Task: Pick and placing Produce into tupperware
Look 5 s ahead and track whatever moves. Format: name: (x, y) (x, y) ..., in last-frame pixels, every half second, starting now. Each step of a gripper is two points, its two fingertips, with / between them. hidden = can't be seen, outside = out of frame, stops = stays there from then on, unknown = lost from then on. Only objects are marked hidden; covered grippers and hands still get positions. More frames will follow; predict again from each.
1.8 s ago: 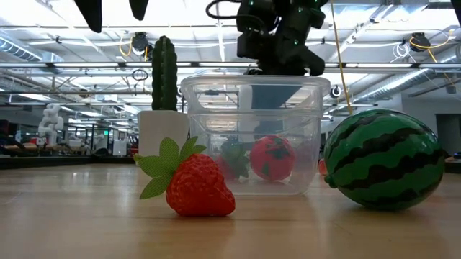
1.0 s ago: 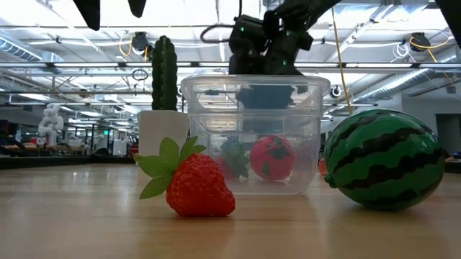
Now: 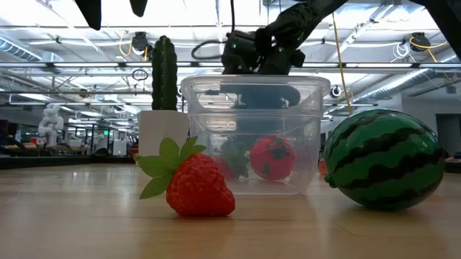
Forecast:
clear plastic container: (256, 134) (256, 134) (256, 134) (256, 134) (256, 134) (256, 134) (256, 134) (254, 133) (250, 131) (247, 129) (247, 129)
red tomato: (272, 158) (272, 158) (272, 158) (272, 158) (272, 158) (272, 158) (272, 158) (269, 158) (263, 158) (258, 158) (258, 158)
small strawberry with leaves: (226, 163) (226, 163) (226, 163) (226, 163) (226, 163) (226, 163) (226, 163) (223, 163) (216, 163) (210, 164) (210, 164)
robot's left gripper: (98, 31)/(139, 18) (98, 31)/(139, 18) (99, 30)/(140, 17) (99, 30)/(140, 17) (99, 30)/(140, 17) (99, 30)/(140, 17) (100, 31)/(141, 18) (102, 32)/(143, 19) (102, 32)/(142, 19) (113, 38)/(151, 26) (114, 39)/(152, 27)
robot's right gripper: (245, 148)/(237, 150) (250, 157)/(241, 159) (248, 159)/(239, 160) (246, 159)/(239, 160) (247, 161)/(241, 161) (246, 160)/(240, 161) (241, 158)/(233, 159) (237, 156)/(229, 157) (239, 173)/(232, 172) (237, 173)/(231, 172) (234, 169)/(232, 168)

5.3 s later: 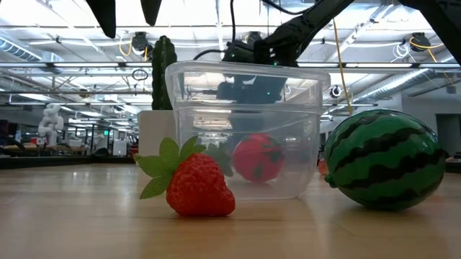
small red-orange fruit: hidden hidden (259, 55) (263, 28) (247, 45) (232, 61) (225, 100) (213, 162) hidden hidden hidden
robot's left gripper: (114, 39)/(152, 27) (144, 31)/(181, 7) (154, 19)/outside (102, 17)/(150, 0) (36, 14)/(92, 12) (18, 7)/(78, 6) outside outside outside outside outside
robot's right gripper: (233, 157)/(230, 156) (243, 115)/(240, 115) (258, 60)/(254, 63) (270, 4)/(260, 10) (249, 9)/(238, 17) (235, 67)/(225, 72) (235, 83)/(222, 89) (224, 88)/(214, 93) (214, 87)/(206, 91) (269, 106)/(264, 104) (330, 126)/(320, 128)

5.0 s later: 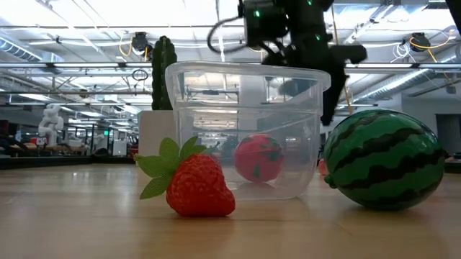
robot's right gripper: (330, 126)/(320, 128) (334, 154)/(324, 154) (346, 177)/(335, 175) (315, 146)/(306, 145) (359, 124)/(348, 127) (368, 139)/(355, 140) (374, 159)/(360, 159) (365, 164)/(352, 163) (362, 155)/(348, 154) (352, 156)/(339, 154) (358, 168)/(344, 166)

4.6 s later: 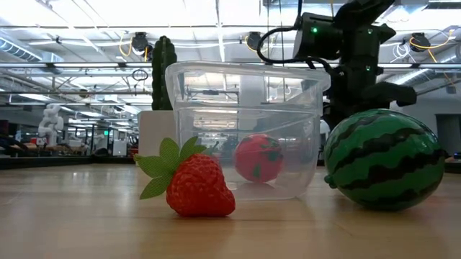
pink peach: hidden hidden hidden hidden hidden hidden (292, 54) (268, 64) (257, 77) (235, 160) (222, 171)
robot's left gripper: outside outside outside outside outside (32, 4)/outside (6, 6)/(64, 5) (12, 7)/(68, 6) (13, 7)/(69, 6) (19, 9)/(73, 6) outside
robot's right gripper: (353, 158)/(339, 157) (354, 169)/(341, 166) (351, 168)/(338, 166) (351, 168)/(341, 166) (349, 167)/(343, 167) (342, 160)/(337, 160) (317, 95)/(310, 97) (264, 32)/(257, 42) (261, 72)/(252, 83) (253, 61)/(240, 76) (300, 13)/(290, 24)

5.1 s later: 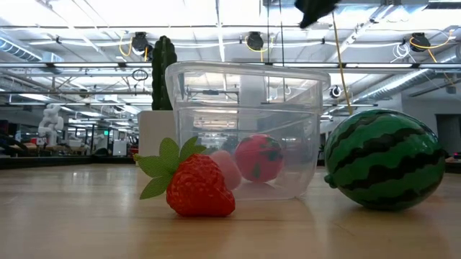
large strawberry with leaves: (192, 181) (192, 181) (192, 181) (192, 181) (188, 181) (184, 182) (183, 182) (190, 180) (219, 180) (247, 180) (256, 181)
red tomato: (259, 158) (259, 158) (259, 158) (259, 158) (259, 158) (259, 158) (253, 157) (231, 151) (234, 153) (238, 156) (239, 157)
robot's left gripper: outside outside (142, 129)/(257, 73) (154, 152)/(247, 111) (170, 163)/(253, 130) (161, 166)/(251, 131) (145, 201)/(249, 166) (150, 221)/(255, 187) (209, 171)/(301, 126) (179, 172)/(290, 117) outside/(168, 79)
robot's right gripper: (313, 16)/(302, 27) (354, 59)/(342, 66) (357, 65)/(343, 70) (356, 64)/(342, 70) (355, 63)/(341, 69) (349, 60)/(336, 66) (348, 59)/(335, 65) (346, 58)/(333, 64) (346, 58)/(333, 64) (346, 58)/(333, 64) (352, 46)/(336, 53)

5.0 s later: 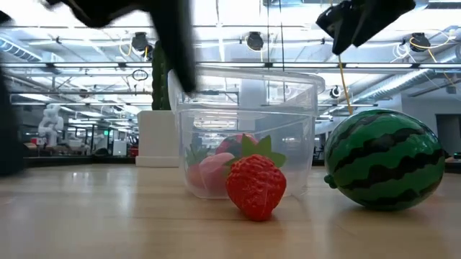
red tomato: (239, 157) (239, 157) (239, 157) (239, 157) (240, 157) (243, 157) (250, 157) (259, 157) (264, 156) (261, 156) (259, 156)
robot's left gripper: outside/(168, 79) outside/(20, 70) (33, 77)/(126, 46) (163, 79)/(235, 42) (189, 75)/(269, 27) (206, 118)/(287, 75) (209, 126)/(282, 90) (196, 132)/(264, 104) (172, 138)/(239, 116) (158, 141)/(224, 123) (168, 139)/(237, 116)
robot's right gripper: (352, 46)/(336, 53) (391, 7)/(363, 22) outside/(377, 2) (398, 0)/(365, 21) (380, 9)/(351, 26) (372, 12)/(344, 28) stops

